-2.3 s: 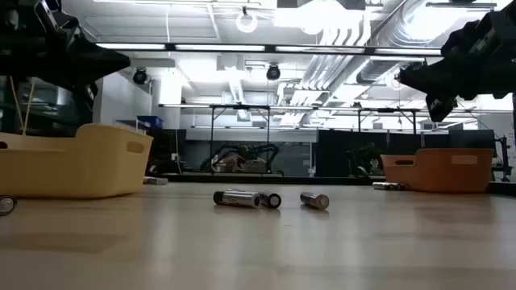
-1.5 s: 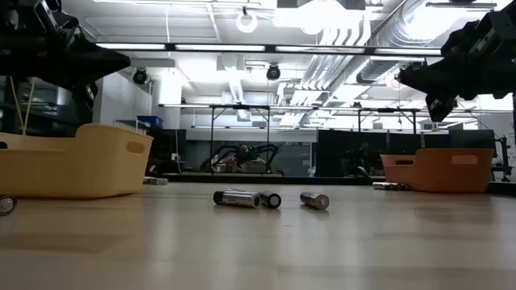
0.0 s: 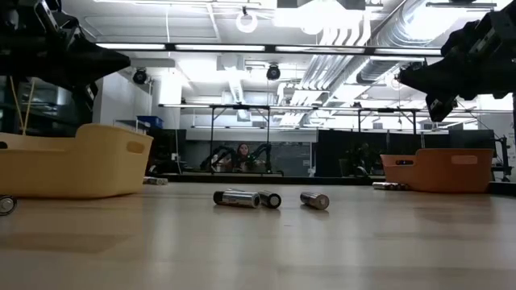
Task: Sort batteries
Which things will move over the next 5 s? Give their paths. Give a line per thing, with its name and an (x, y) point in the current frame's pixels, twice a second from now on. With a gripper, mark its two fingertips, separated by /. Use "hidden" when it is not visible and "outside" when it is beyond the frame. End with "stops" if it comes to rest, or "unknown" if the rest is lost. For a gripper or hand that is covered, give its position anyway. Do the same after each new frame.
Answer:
black and copper battery: (238, 195) (238, 195) (238, 195) (238, 195) (238, 195) (238, 195) (237, 195) (229, 175) (152, 101) hidden hidden
black and copper battery: (269, 199) (269, 199) (269, 199) (269, 199) (269, 199) (269, 199) (269, 199) (281, 199) (300, 199) stops
black and copper battery: (314, 201) (314, 201) (314, 201) (314, 201) (314, 201) (314, 201) (314, 201) (314, 201) (322, 200) (331, 200) (340, 200)
robot's left gripper: (129, 64)/(128, 63) (130, 40)/(129, 39) outside outside (237, 62)/(232, 54) (249, 157)/(221, 162) (249, 196)/(222, 202) (227, 206)/(223, 207) (165, 81)/(163, 80) (57, 116)/(38, 112) (32, 47)/outside
robot's right gripper: (400, 82)/(400, 82) (400, 82)/(400, 82) (400, 82)/(400, 82) (398, 51)/(398, 51) outside outside outside outside outside outside outside

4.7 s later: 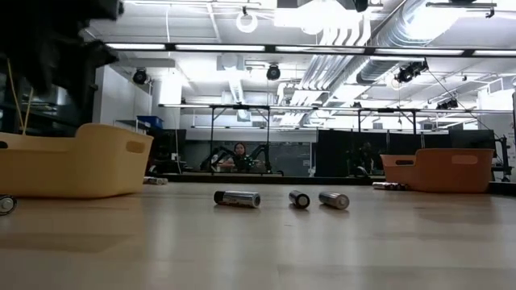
black and copper battery: (334, 200) (344, 201) (353, 201) stops
silver battery with black end: (4, 205) (4, 205) (4, 205) (4, 205) (13, 203) (22, 201) (54, 198) (81, 195) stops
black and copper battery: hidden hidden hidden hidden hidden (8, 203) (27, 201) (55, 198) (73, 197) stops
black and copper battery: hidden hidden hidden hidden hidden (1, 206) (10, 204) (38, 201) (68, 198) stops
black and copper battery: hidden hidden hidden hidden hidden hidden hidden (7, 204) (25, 200) (40, 199) (40, 199)
robot's left gripper: (79, 100)/(44, 89) outside outside outside outside outside (102, 70)/(101, 69) (127, 114)/(121, 114) (156, 143)/(163, 144) (175, 167)/(167, 170) (168, 171)/(163, 171)
robot's right gripper: outside outside outside outside outside outside outside outside outside/(310, 2) (310, 9)/(312, 13) (311, 18)/(313, 22)

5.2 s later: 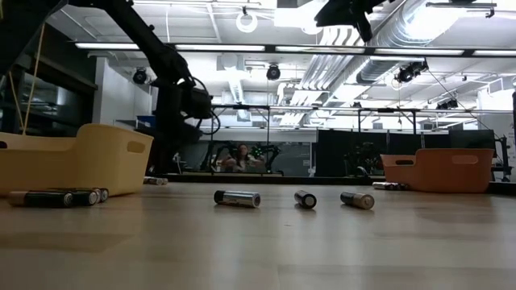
black and copper battery: (305, 199) (305, 199) (305, 199) (305, 199) (305, 199) (305, 199) (305, 199) (303, 199) (301, 199) (299, 200) (216, 147)
black and copper battery: (158, 181) (160, 181) (162, 181) (195, 140) (132, 113) (81, 99) hidden hidden hidden hidden hidden
robot's left gripper: (164, 174)/(159, 174) (168, 175)/(161, 176) (165, 187)/(159, 188) (198, 150)/(198, 150) (131, 86)/(129, 85) (96, 122)/(85, 116) (251, 77)/(237, 76) (330, 119)/(303, 129) (326, 180)/(296, 192) (288, 217)/(283, 218) (250, 82)/(248, 81)
robot's right gripper: (312, 21)/(314, 25) (313, 23)/(315, 27) (313, 24)/(315, 27) (314, 24)/(315, 28) (314, 24)/(315, 28) (314, 24)/(315, 28) (315, 12)/(316, 17) outside outside stops

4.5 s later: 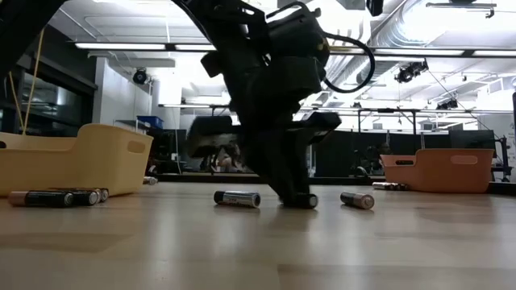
silver battery with black end: (237, 199) (237, 199) (237, 199) (237, 199) (237, 199) (237, 199) (237, 199) (291, 136) hidden hidden hidden
black and copper battery: (299, 200) (216, 147) (132, 94) (77, 122) hidden hidden hidden hidden hidden hidden hidden
robot's left gripper: (288, 217)/(283, 218) (250, 82)/(248, 81) (143, 72)/(142, 69) (87, 133)/(82, 126) (94, 135)/(90, 124) (95, 135)/(89, 125) (97, 134)/(90, 125) (102, 132)/(96, 123) (105, 131)/(102, 123) (111, 128)/(110, 119) (116, 126)/(120, 117)
robot's right gripper: outside outside outside outside/(296, 3) (332, 68)/(330, 90) (257, 153)/(256, 157) (233, 210)/(242, 209) (283, 132)/(285, 132) (407, 128)/(410, 128) (415, 158)/(434, 158) (360, 153)/(375, 153)

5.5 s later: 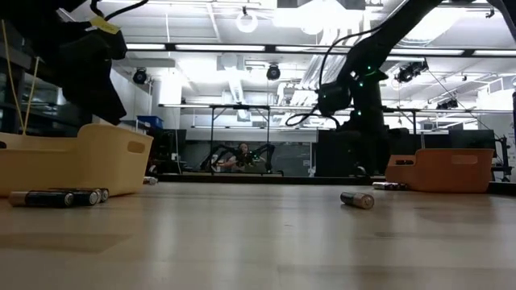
silver battery with black end: (385, 186) (385, 186) (385, 186) (384, 186) (375, 171) (359, 135) hidden hidden hidden hidden hidden
robot's right gripper: (371, 177)/(381, 176) (381, 184)/(390, 182) (373, 184)/(381, 182) (376, 192)/(384, 190) (373, 194)/(377, 193) (360, 137)/(362, 137) (428, 155)/(435, 152) (369, 94)/(383, 103) outside outside outside

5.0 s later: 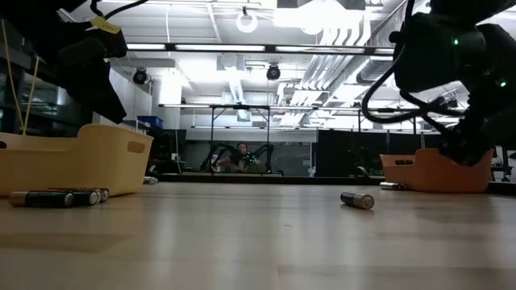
silver battery with black end: (392, 186) (392, 186) (392, 186) (392, 186) (379, 186) (367, 186) (356, 186) (348, 186) stops
silver battery with black end: (397, 186) (397, 186) (397, 186) (397, 186) (391, 186) (384, 186) (379, 186) (376, 186) (373, 186) stops
silver battery with black end: hidden hidden (389, 138) (418, 132) hidden hidden hidden hidden hidden hidden hidden
robot's right gripper: outside outside (381, 138)/(384, 138) (415, 133)/(421, 131) (366, 131)/(381, 132) (365, 122)/(376, 131) outside outside (479, 189)/(478, 189) (385, 139)/(387, 138) (401, 154)/(414, 148)

